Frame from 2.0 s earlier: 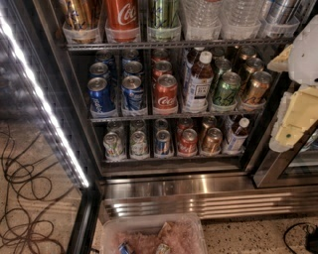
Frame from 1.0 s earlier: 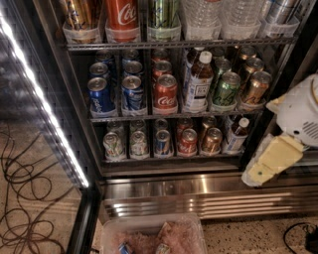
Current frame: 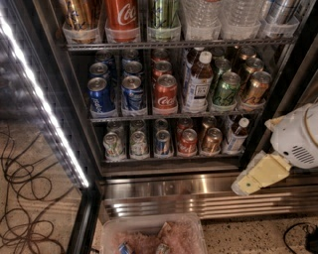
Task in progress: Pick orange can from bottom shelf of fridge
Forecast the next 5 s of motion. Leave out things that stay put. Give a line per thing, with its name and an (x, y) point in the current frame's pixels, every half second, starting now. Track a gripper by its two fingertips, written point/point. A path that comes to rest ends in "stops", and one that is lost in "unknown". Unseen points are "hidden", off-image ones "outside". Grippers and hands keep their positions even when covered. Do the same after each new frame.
robot gripper: (236, 191)/(266, 124) (215, 189)/(251, 133) (193, 186)/(236, 142) (192, 182)/(234, 141) (188, 172)/(228, 138) (187, 168)/(233, 142) (185, 165)/(238, 145) (184, 164)/(239, 146) (177, 167)/(230, 156) (171, 170)/(222, 165) (170, 168)/(221, 165)

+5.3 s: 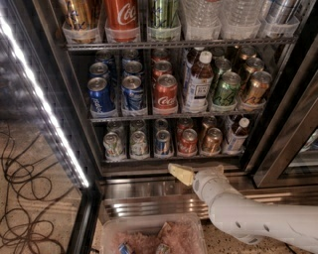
robot gripper: (169, 167)/(221, 166) (173, 167)/(224, 168) (172, 169)/(223, 170) (173, 168)/(223, 171) (174, 166)/(225, 170) (181, 160)/(234, 168) (186, 158)/(234, 165) (192, 155)/(228, 160) (195, 152)/(226, 156) stops

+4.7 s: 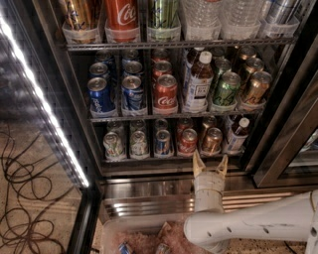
robot gripper: (196, 151)/(226, 155) (196, 150)/(226, 155) (196, 149)/(226, 153) (197, 147)/(226, 150) (198, 143)/(227, 145) (199, 140)/(227, 141) (199, 137)/(226, 138) (199, 134)/(226, 136) (200, 133)/(226, 134) (201, 131)/(225, 133) (203, 130)/(222, 131)

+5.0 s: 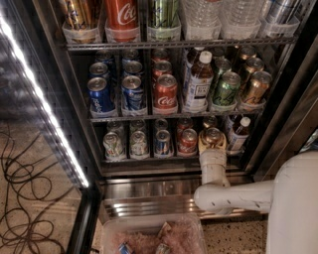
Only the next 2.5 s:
orange can: (211, 140) (212, 135) (213, 131) (214, 143) (211, 149) (209, 151)
robot gripper: (203, 130)/(222, 131) (203, 126)/(222, 128) (203, 124)/(225, 125) (203, 136)/(225, 136) (200, 142)/(223, 142) (197, 144)/(221, 145)

